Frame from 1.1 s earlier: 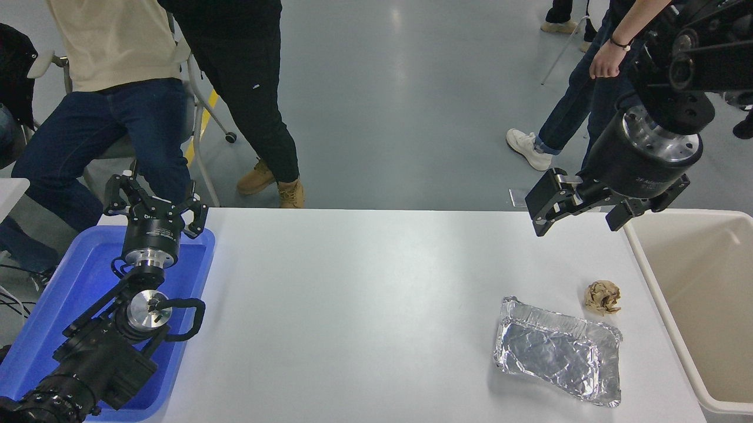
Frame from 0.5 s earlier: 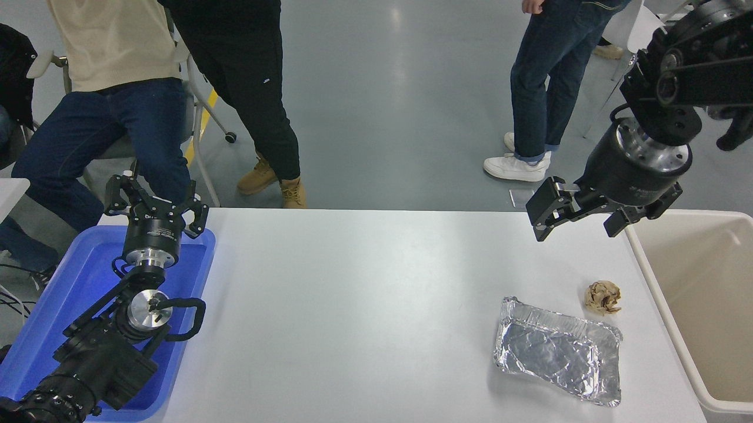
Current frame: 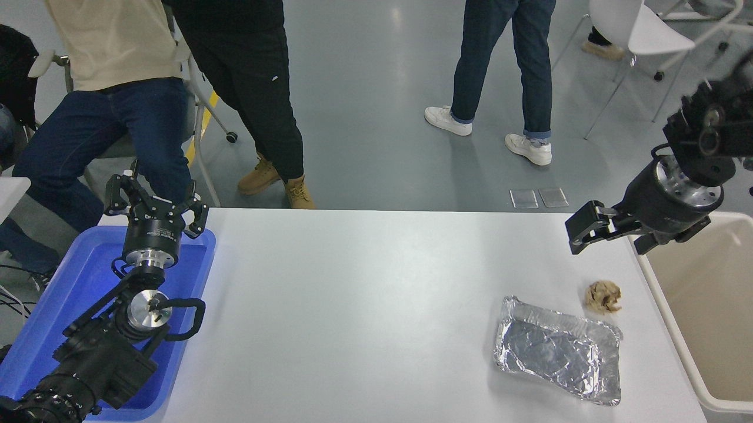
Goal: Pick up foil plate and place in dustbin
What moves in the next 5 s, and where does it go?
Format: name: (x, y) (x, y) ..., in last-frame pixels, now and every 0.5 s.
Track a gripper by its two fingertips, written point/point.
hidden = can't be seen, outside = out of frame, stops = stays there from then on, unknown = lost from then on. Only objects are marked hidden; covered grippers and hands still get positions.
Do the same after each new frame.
foil plate: (558, 350) (558, 350) (558, 350) (558, 350) (565, 353) (580, 355) (616, 314) (647, 269) (679, 244) (735, 232) (740, 259)
robot's right gripper: (563, 239)/(625, 240) (631, 325)/(687, 328) (618, 358)/(669, 364) (602, 357)/(642, 363) (611, 370)/(611, 370) (616, 366)/(616, 366) (665, 309)/(665, 309) (718, 241)/(718, 241) (744, 223)/(744, 223) outside outside

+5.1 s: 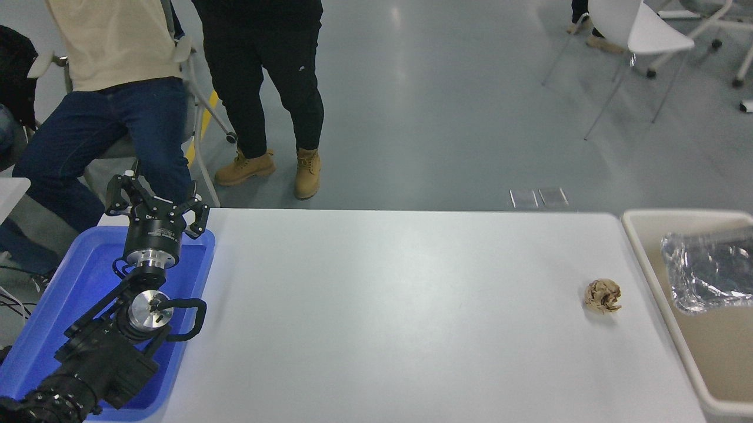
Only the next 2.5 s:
foil plate: (739, 266) (724, 292) (722, 303) hidden hidden hidden
robot's right gripper: outside outside outside (640, 255)/(689, 265) (567, 246)/(617, 254) (530, 249)/(589, 248)

